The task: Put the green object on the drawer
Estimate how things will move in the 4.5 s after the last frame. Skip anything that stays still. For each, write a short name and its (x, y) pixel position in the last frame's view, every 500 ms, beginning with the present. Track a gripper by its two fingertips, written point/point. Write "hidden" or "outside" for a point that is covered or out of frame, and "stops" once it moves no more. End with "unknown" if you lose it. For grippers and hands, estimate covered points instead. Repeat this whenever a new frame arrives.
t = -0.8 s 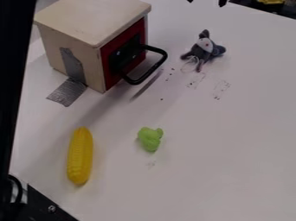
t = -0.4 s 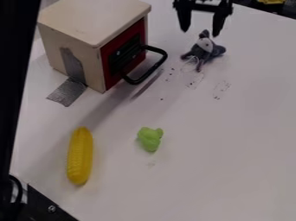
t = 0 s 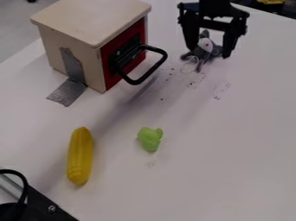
green toy vegetable: (150, 139) (150, 139) (150, 139) (149, 138) (146, 139) (144, 130) (133, 77) (101, 13) (89, 9) (86, 14)
black robot gripper: (191, 50)/(226, 58) (161, 86)/(194, 98) (140, 114)/(172, 129) (134, 131)/(164, 145) (139, 134)/(159, 144) (145, 124)/(156, 131) (146, 96)/(158, 102) outside (86, 9)/(97, 14) (79, 7)/(102, 13)

